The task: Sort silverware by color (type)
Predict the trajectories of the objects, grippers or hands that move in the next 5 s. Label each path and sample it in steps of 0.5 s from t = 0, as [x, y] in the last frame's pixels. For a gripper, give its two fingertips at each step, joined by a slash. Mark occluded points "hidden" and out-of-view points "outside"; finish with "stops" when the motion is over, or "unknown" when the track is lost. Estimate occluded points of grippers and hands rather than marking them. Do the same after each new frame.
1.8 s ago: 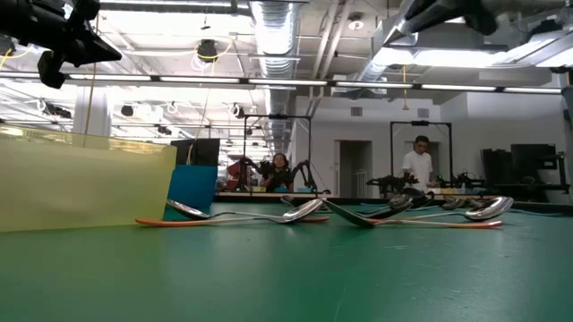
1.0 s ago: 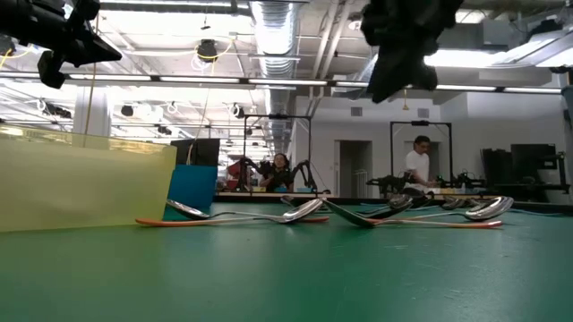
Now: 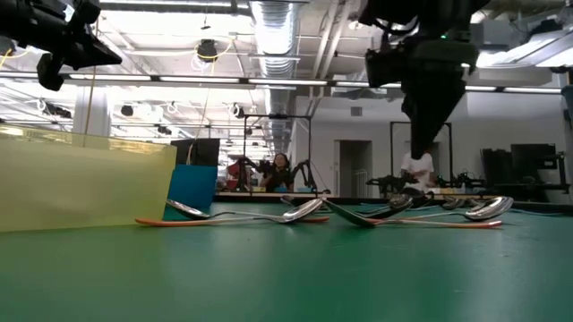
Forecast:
orange-handled metal spoon: [445, 214] [445, 214] [445, 214] [445, 214] [445, 214] [443, 211] [435, 196] [426, 182] [372, 150] [288, 118] [187, 73]
robot's right gripper: [419, 155]/[417, 159] [429, 155]/[415, 158] [440, 169]/[426, 169] [439, 186]/[425, 184] [447, 203]/[428, 200] [451, 227]/[433, 222] [447, 225]/[446, 224] [431, 194]/[430, 194] [354, 146]/[355, 146] [279, 110]/[280, 110] [182, 48]/[182, 48]

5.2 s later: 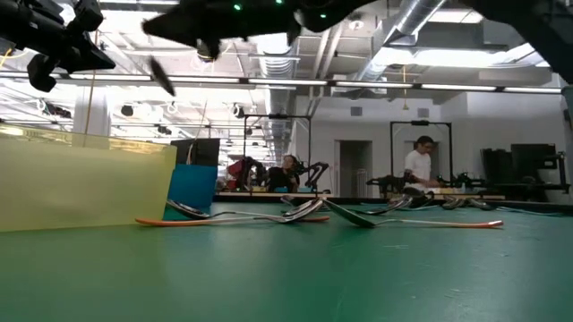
orange-handled metal spoon: [145, 54] [43, 38] [56, 113] [56, 130] [59, 146] [64, 161] [72, 170] [77, 175] [82, 211] stops
robot's left gripper: [115, 68]/[115, 68] [119, 66]/[119, 66] [124, 64]/[124, 64] stops
robot's right gripper: [143, 24]/[144, 24] outside [38, 89]/[39, 89] [28, 81]/[29, 81] [34, 105]/[34, 106] [29, 143]/[29, 143] [31, 155]/[33, 155] [33, 169]/[38, 169] [92, 55]/[95, 58] [247, 2]/[248, 8] [362, 31]/[359, 36]

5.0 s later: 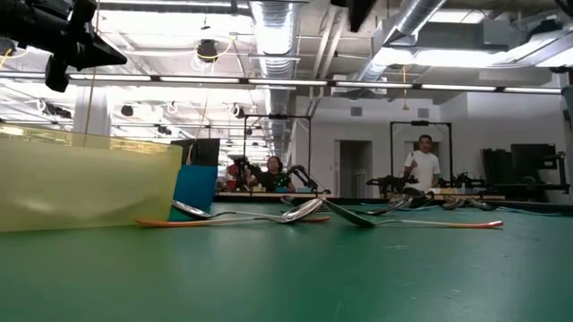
robot's left gripper: [127, 63]/[127, 63] [126, 63]/[126, 63] [114, 76]/[114, 76] [103, 80]/[105, 78] [110, 79]/[111, 78] [117, 79]/[119, 77] [115, 85]/[117, 83] [115, 85]/[117, 83] [115, 87]/[117, 85] [121, 84]/[121, 84] [120, 85]/[120, 85]
robot's right gripper: [362, 31]/[359, 36] [385, 86]/[384, 90] [411, 152]/[415, 153] [387, 160]/[405, 163] [326, 95]/[339, 109] [349, 79]/[359, 85] [359, 128]/[368, 130] [364, 170]/[376, 170] [382, 156]/[391, 156] [434, 139]/[435, 139] [464, 161]/[467, 161]

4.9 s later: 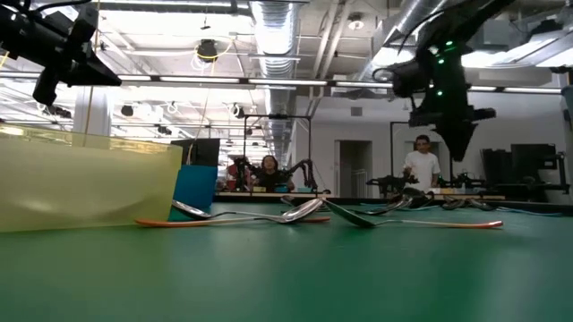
gray plastic bin: [569, 106] [569, 106] [569, 106] [569, 106] [569, 106] [569, 106] [569, 106] [569, 106] [571, 100] [559, 124] [546, 149]
robot's left gripper: [121, 84]/[121, 84] [127, 77]/[127, 77] [187, 77]/[187, 77] [199, 77]/[199, 77] stops
robot's right gripper: [463, 160]/[464, 160] [455, 163]/[469, 163] [463, 140]/[464, 140] [468, 149]/[468, 149] [416, 145]/[416, 145] [372, 136]/[373, 136] [403, 156]/[403, 156] [404, 187]/[404, 187] [418, 194]/[418, 194] [411, 196]/[411, 196] [359, 156]/[359, 156]

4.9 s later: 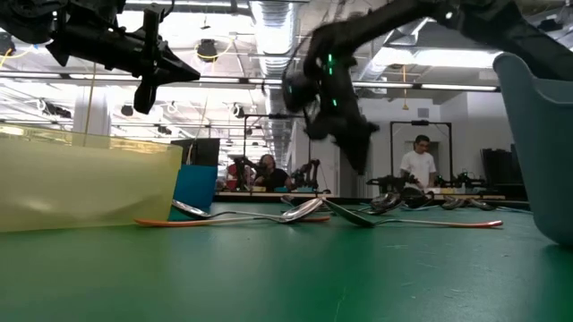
gray plastic bin: [546, 149] [545, 149] [545, 149] [546, 150] [548, 152] [554, 132] [540, 111] [478, 130] [417, 150] [405, 154] [405, 154]
robot's left gripper: [200, 76]/[200, 76] [199, 78]/[199, 78] [198, 83]/[198, 83] [196, 88]/[196, 88] [195, 90]/[195, 90] [195, 93]/[195, 93] [194, 95]/[194, 95] stops
robot's right gripper: [367, 173]/[368, 173] [403, 98]/[403, 98] [464, 159]/[464, 159] [462, 169]/[462, 169] [403, 153]/[403, 153] [425, 166]/[425, 166] [393, 156]/[393, 156] [327, 176]/[327, 176] [266, 119]/[266, 119] [394, 89]/[394, 89] [449, 154]/[449, 154]

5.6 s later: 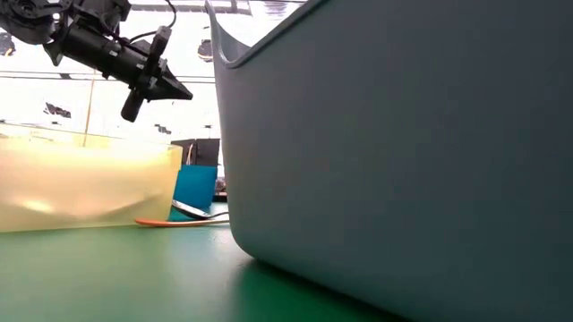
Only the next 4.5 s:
gray plastic bin: [405, 154] [405, 154] [396, 156] [396, 156] [393, 156] [392, 155] [392, 155] [387, 156] stops
robot's right gripper: [468, 194]/[468, 194] [473, 200]/[473, 200] [479, 203]/[479, 203] [475, 194]/[475, 194] [471, 209]/[471, 209] [419, 188]/[419, 188] [471, 191]/[471, 191] [445, 212]/[445, 212] [390, 175]/[390, 175] [418, 188]/[418, 188]

